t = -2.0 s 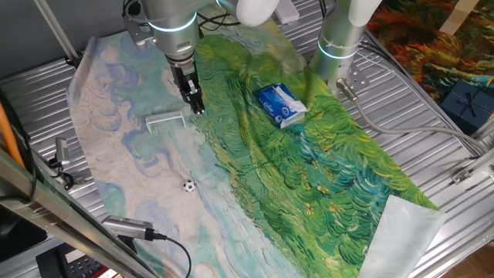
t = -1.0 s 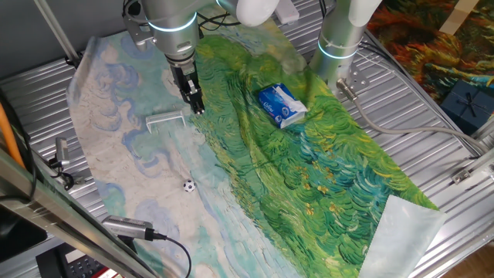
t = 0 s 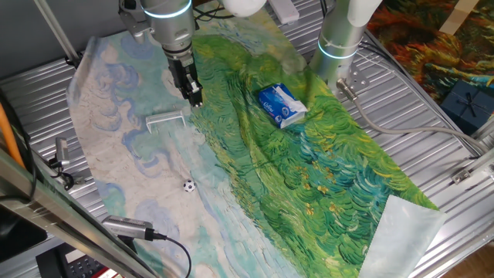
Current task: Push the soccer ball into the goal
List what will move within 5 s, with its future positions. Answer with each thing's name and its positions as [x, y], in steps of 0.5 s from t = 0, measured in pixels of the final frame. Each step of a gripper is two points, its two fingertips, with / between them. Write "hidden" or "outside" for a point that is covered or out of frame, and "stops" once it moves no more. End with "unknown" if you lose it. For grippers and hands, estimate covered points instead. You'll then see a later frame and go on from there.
gripper: [197, 111]/[185, 97] [192, 107]/[190, 104] [191, 105]/[191, 105] [191, 105]/[191, 105] [191, 105]/[191, 105] [191, 105]/[191, 105] [191, 105]/[191, 105] [191, 105]/[191, 105] [191, 105]/[191, 105] [189, 112]/[189, 112] [175, 138]/[175, 138]

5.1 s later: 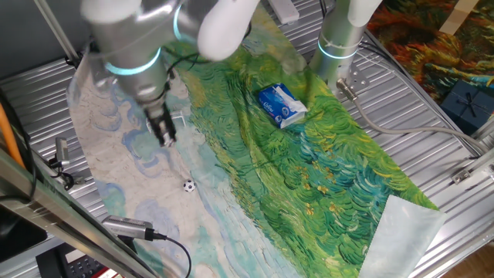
gripper: [171, 146]/[171, 146] [167, 156]/[167, 156] [169, 155]/[169, 155] [178, 141]/[178, 141] [175, 129]/[175, 129] [174, 126]/[174, 126] [176, 125]/[176, 125] [175, 129]/[175, 129] [170, 139]/[170, 139] stops

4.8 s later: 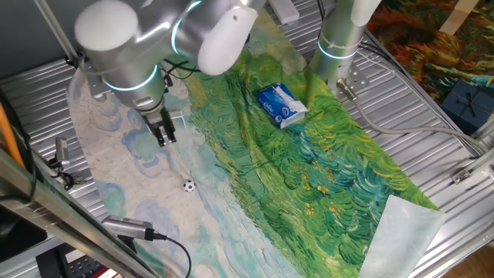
gripper: [170, 140]/[170, 140] [168, 141]/[168, 141] [169, 141]/[169, 141] [170, 143]/[170, 143] [174, 164]/[174, 164] [176, 190]/[176, 190] [177, 199]/[177, 199] [178, 199]/[178, 199] [178, 199]/[178, 199] [180, 203]/[180, 203] [183, 211]/[183, 211]

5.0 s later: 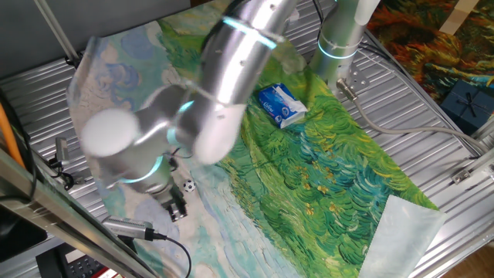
small black-and-white soccer ball: [189, 186] [189, 186] [189, 186] hidden hidden hidden [166, 155] [166, 155] [166, 155] [166, 155] hidden
gripper: [185, 211]/[185, 211] [191, 214]/[191, 214] [191, 209]/[191, 209] [192, 207]/[192, 207] [193, 184]/[193, 184] [173, 166]/[173, 166] [172, 174]/[172, 174] [172, 188]/[172, 188] [172, 193]/[172, 193] [172, 191]/[172, 191] [176, 190]/[176, 190]

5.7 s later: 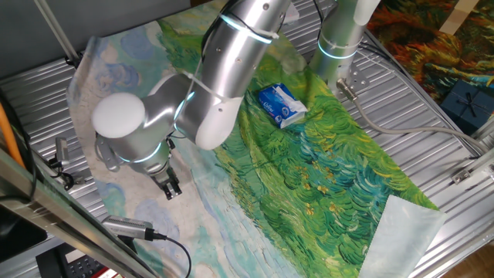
gripper: [175, 191]/[175, 191] [175, 191]/[175, 191] [176, 190]/[176, 190] [177, 182]/[177, 182] [178, 174]/[178, 174] [176, 160]/[176, 160] [176, 140]/[176, 140] [175, 154]/[175, 154] [166, 166]/[166, 166] [164, 159]/[164, 159] [161, 142]/[161, 142]

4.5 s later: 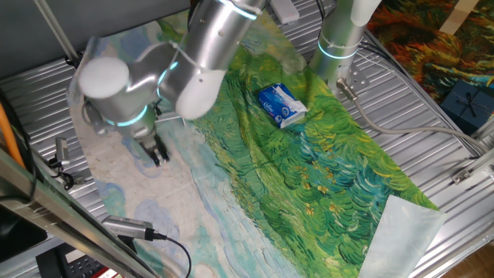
gripper: [163, 153]/[163, 153] [160, 142]/[160, 142] [155, 146]/[155, 146] [154, 146]/[154, 146] [157, 140]/[157, 140] [162, 139]/[162, 139] [153, 145]/[153, 145] [155, 153]/[155, 153] [162, 150]/[162, 150] [162, 149]/[162, 149] [165, 136]/[165, 136]

